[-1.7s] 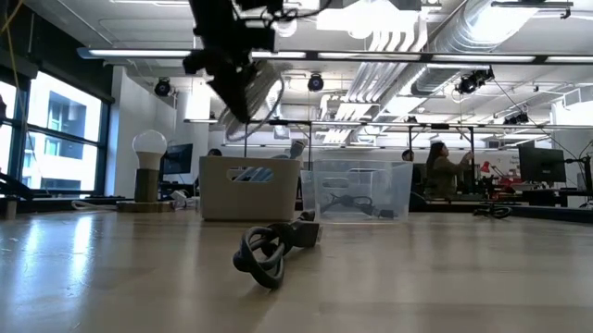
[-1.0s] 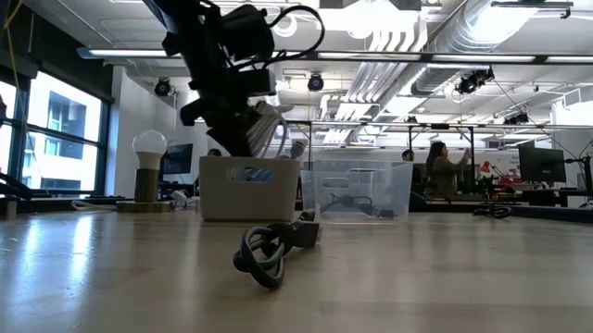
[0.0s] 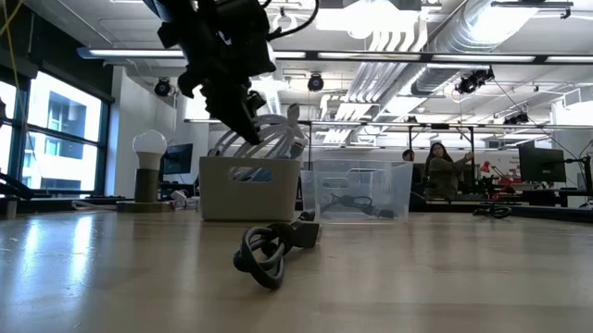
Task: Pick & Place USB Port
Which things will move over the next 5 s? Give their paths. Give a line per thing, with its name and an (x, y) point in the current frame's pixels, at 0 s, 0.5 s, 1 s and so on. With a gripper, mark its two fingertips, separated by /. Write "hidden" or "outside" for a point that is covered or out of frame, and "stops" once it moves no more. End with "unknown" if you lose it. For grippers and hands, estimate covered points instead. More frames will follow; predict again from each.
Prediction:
white coiled cable: (256, 150) (257, 160) (258, 170) stops
robot's left gripper: (259, 143)/(255, 142) (255, 146)/(251, 145) (257, 148)/(250, 148) (294, 82)/(282, 80) outside outside outside (251, 6)/(235, 8) (248, 21)/(230, 24) (246, 23)/(227, 27) (243, 27)/(222, 32)
robot's right gripper: outside outside outside outside (463, 15)/(473, 17) (474, 25)/(484, 28) (480, 6)/(494, 7) outside outside (454, 14)/(467, 3) (425, 75)/(435, 73)

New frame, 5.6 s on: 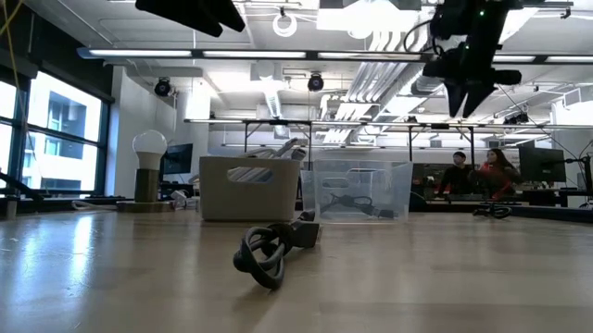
black coiled cable: (492, 212) (492, 212) (492, 212) (492, 212) (492, 212) (496, 212) (503, 212) (476, 169) (425, 116) (387, 104) (367, 126)
robot's left gripper: (242, 28)/(221, 33) (242, 28)/(221, 33) (242, 28)/(221, 33) (242, 28)/(221, 33) (241, 30)/(220, 34) (234, 54)/(212, 61) (236, 53)/(215, 59) (237, 53)/(217, 60) (247, 37)/(242, 47) (246, 33)/(243, 41) (242, 38)/(239, 46)
robot's right gripper: (453, 116)/(464, 116) (481, 154)/(494, 154) (479, 182)/(492, 183) (485, 183)/(498, 183) (490, 197)/(504, 196) (500, 210)/(504, 209) (514, 213)/(514, 212) (495, 170)/(495, 170) (430, 121)/(430, 122) (393, 106)/(393, 106) (371, 121)/(371, 121)

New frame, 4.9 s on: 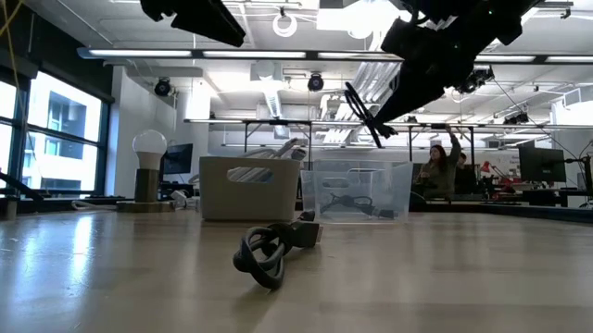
black coiled cable: (369, 117) (359, 164) (351, 203) stops
robot's left gripper: (243, 36)/(241, 43) (245, 37)/(239, 43) (240, 43)/(222, 47) (238, 50)/(222, 57) (236, 67)/(223, 70) (254, 85)/(243, 86) (257, 82)/(246, 82) (257, 82)/(245, 84) (257, 82)/(243, 86) (257, 82)/(242, 87) (258, 29)/(251, 28)
robot's right gripper: (375, 122)/(375, 122) (363, 111)/(362, 113) (402, 120)/(396, 124) (549, 77)/(519, 92) outside outside outside outside outside outside (435, 112)/(431, 111)

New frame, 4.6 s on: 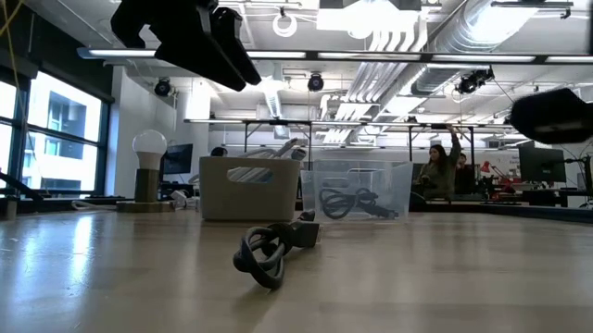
black knotted cable: hidden (380, 76) (350, 104) (342, 145) (344, 191) stops
robot's left gripper: (257, 81)/(242, 86) (256, 7)/(249, 4) outside outside outside outside (202, 41)/(183, 37) outside (60, 38)/(4, 11) outside outside
robot's right gripper: outside (399, 95)/(397, 94) (341, 107)/(341, 108) (340, 143)/(342, 143) (346, 148)/(348, 148) (342, 112)/(341, 112) (358, 68)/(352, 72) (360, 62)/(354, 67) (359, 62)/(354, 67) (361, 62)/(355, 68) (369, 52)/(362, 60)

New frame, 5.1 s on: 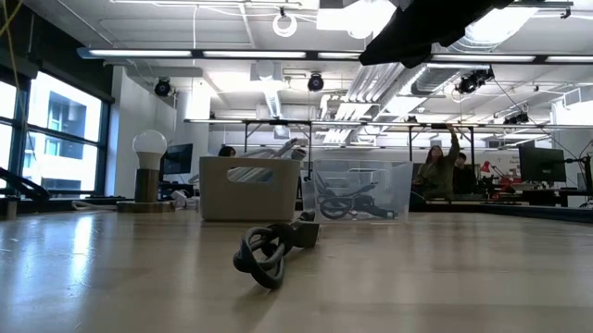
beige coiled cable: hidden hidden hidden hidden hidden hidden hidden hidden hidden (91, 76) (171, 70)
robot's left gripper: outside outside outside outside outside outside outside outside outside (127, 53)/(125, 56) (182, 52)/(182, 55)
robot's right gripper: (369, 52)/(362, 60) (372, 49)/(365, 58) (373, 48)/(365, 57) (374, 50)/(366, 58) (374, 50)/(366, 59) (380, 46)/(371, 55) (380, 47)/(371, 56) (380, 47)/(371, 56) (379, 45)/(370, 55) (391, 37)/(380, 47) (423, 13)/(405, 27)

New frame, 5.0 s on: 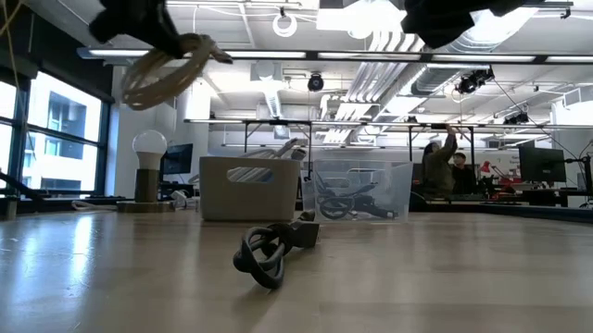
beige coiled cable: (171, 70) (225, 108) (242, 144) (249, 155) (253, 161) stops
robot's left gripper: (182, 52)/(182, 55) (239, 96)/(238, 98) (248, 141)/(247, 143) (246, 159)/(246, 160) (253, 164)/(252, 165) (253, 154)/(251, 156) (257, 119)/(255, 120) (234, 61)/(228, 61) (193, 48)/(182, 44) (168, 59)/(156, 55) (167, 58)/(155, 54)
robot's right gripper: (423, 13)/(405, 27) (443, 5)/(422, 19) (458, 19)/(435, 31) (443, 31)/(424, 39) (437, 30)/(419, 39) (439, 30)/(420, 39) (440, 29)/(421, 39) (467, 43)/(439, 56) (426, 90)/(380, 105) (399, 126)/(339, 126) (389, 144)/(326, 140)

